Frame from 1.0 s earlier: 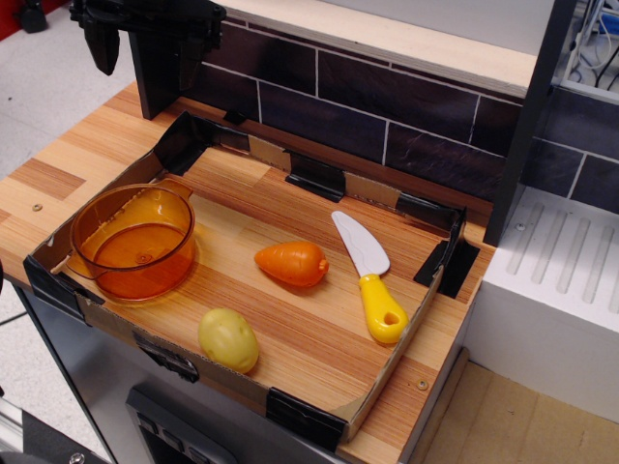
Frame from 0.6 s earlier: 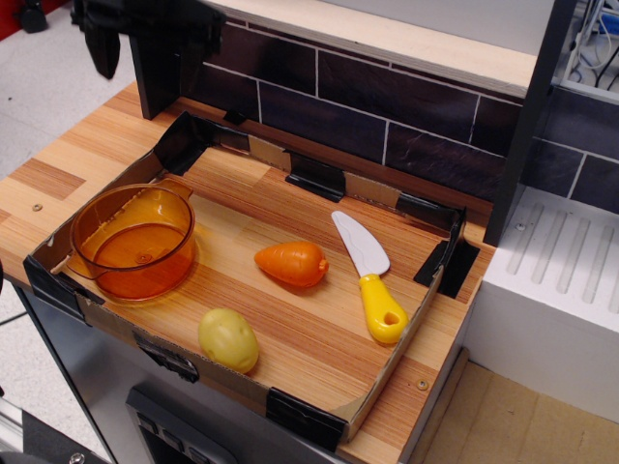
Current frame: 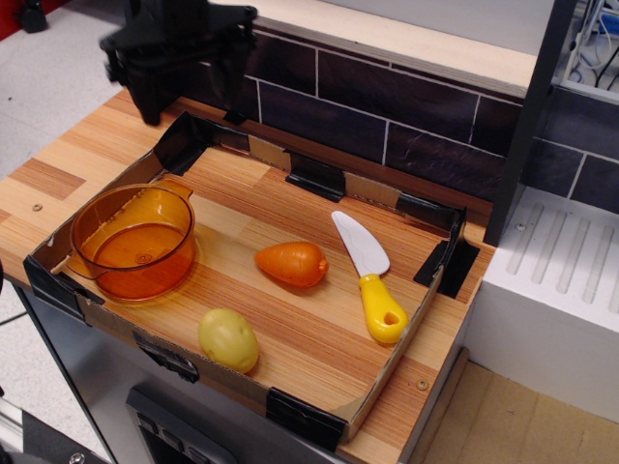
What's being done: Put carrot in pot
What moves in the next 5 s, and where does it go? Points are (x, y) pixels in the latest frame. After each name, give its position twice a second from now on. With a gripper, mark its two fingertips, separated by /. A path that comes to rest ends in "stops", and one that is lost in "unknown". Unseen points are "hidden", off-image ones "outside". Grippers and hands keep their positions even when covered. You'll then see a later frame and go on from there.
orange toy carrot: (292, 263) (292, 263) (292, 263) (292, 263) (295, 263) (285, 248) (235, 178) (139, 179) (134, 218) (145, 227) (150, 233)
black robot gripper: (152, 124)/(229, 106) (226, 207)/(286, 168) (280, 273)/(328, 226) (293, 302)/(338, 256) (298, 309)/(335, 274) (290, 294)/(324, 262) (239, 218)/(279, 184) (141, 220)/(185, 184) (120, 245)/(172, 206) (114, 189)/(163, 148) (124, 119)/(174, 81)

